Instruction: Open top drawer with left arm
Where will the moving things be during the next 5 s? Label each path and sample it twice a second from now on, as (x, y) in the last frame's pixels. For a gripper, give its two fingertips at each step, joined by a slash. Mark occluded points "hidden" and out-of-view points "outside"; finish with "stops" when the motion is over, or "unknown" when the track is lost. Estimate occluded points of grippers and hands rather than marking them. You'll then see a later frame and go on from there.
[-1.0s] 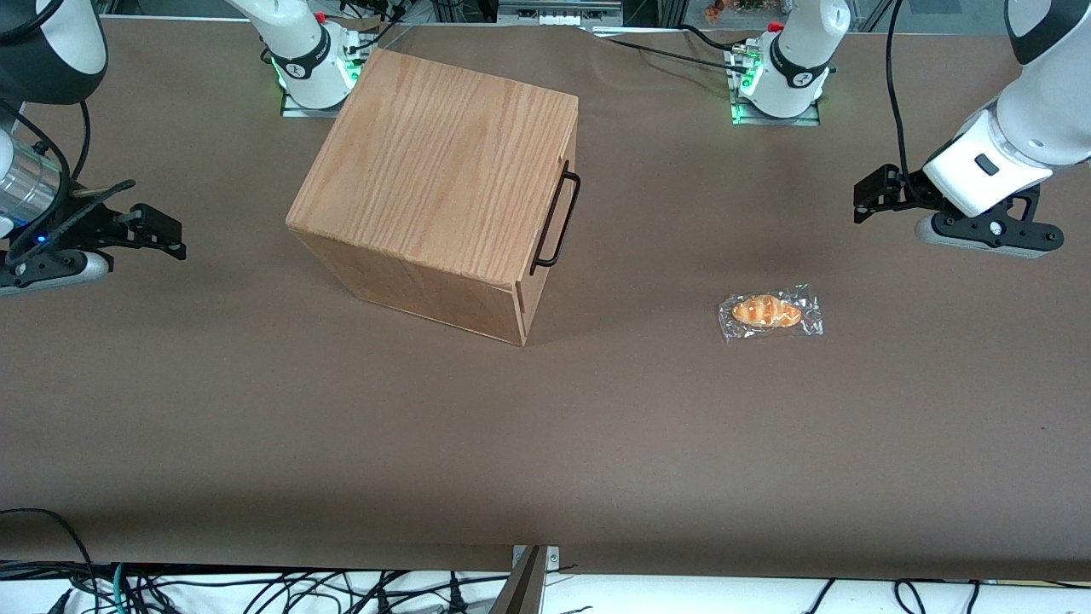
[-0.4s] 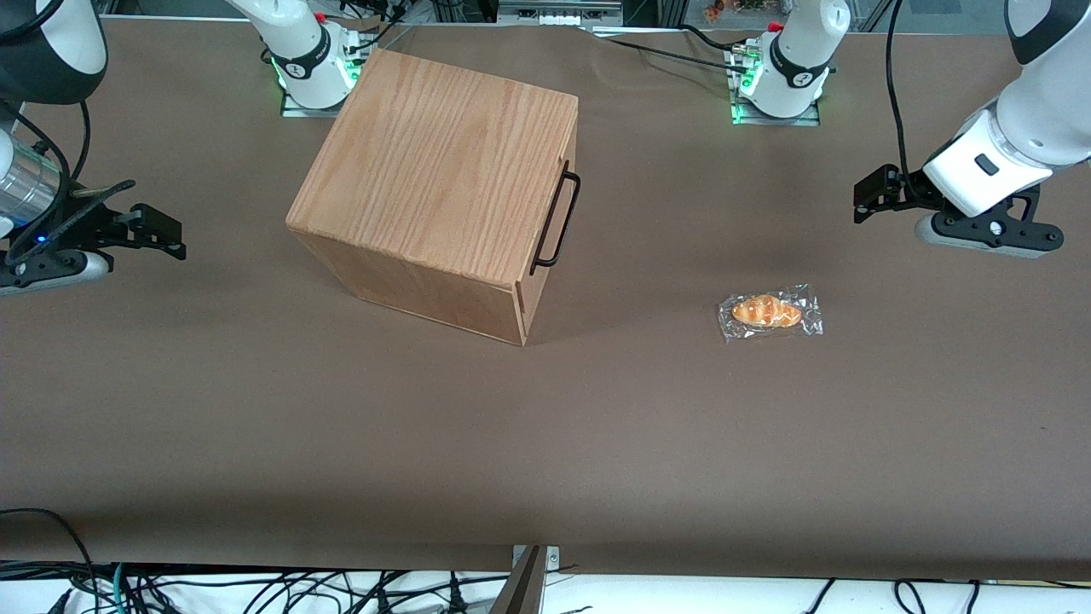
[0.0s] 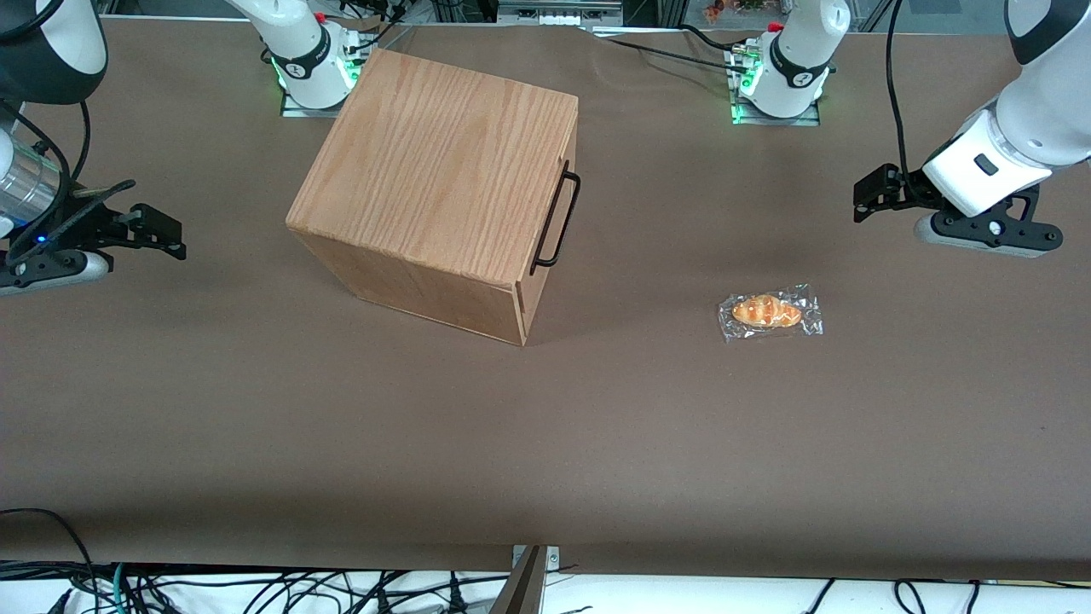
wooden drawer with black handle: (476, 191) (476, 191) (476, 191) (476, 191) (476, 191) (476, 191) (476, 191) (476, 191) (476, 191) (489, 195) (505, 199)
gripper: (857, 216)/(925, 226) (856, 215)/(924, 225) (856, 215)/(923, 225) (838, 213)/(905, 225) (732, 195)/(790, 219) (626, 213)/(674, 244) (577, 227)/(621, 259) (558, 222)/(599, 255) (560, 229)/(601, 261) (574, 230)/(616, 261) (588, 233)/(631, 264)

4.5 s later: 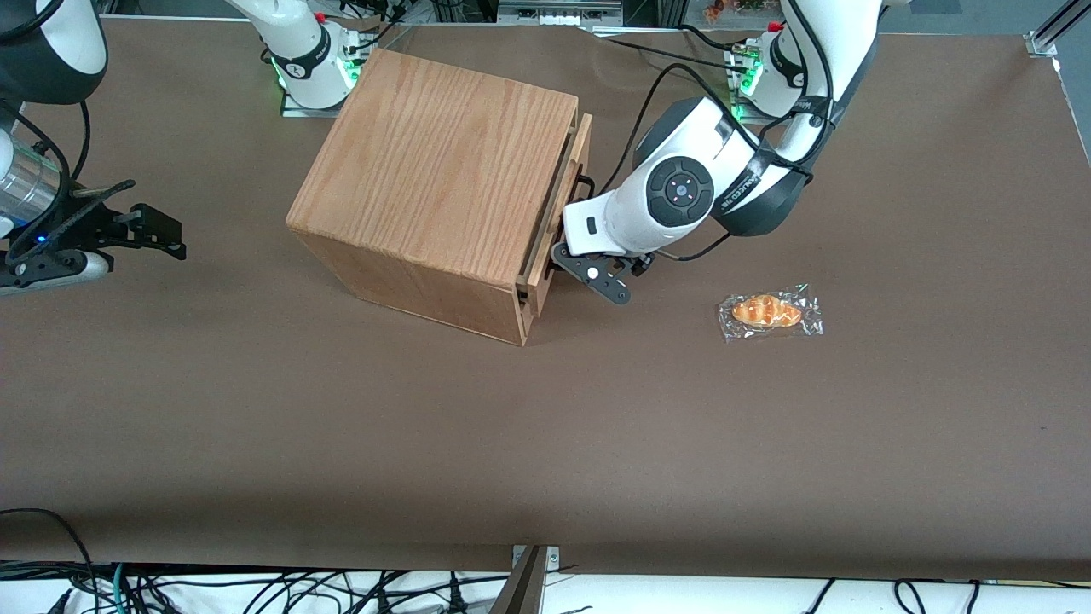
wooden drawer with black handle: (489, 194) (504, 199) (520, 203) (540, 209) (545, 211) (570, 219) (589, 224) stops
gripper: (574, 230)/(615, 261) (588, 233)/(630, 264) (609, 237)/(652, 267) (630, 242)/(673, 272) (635, 243)/(678, 272) (660, 249)/(702, 279) (680, 252)/(720, 285) (685, 249)/(724, 283) (690, 233)/(729, 268) (724, 203)/(768, 239) (834, 221)/(889, 248)

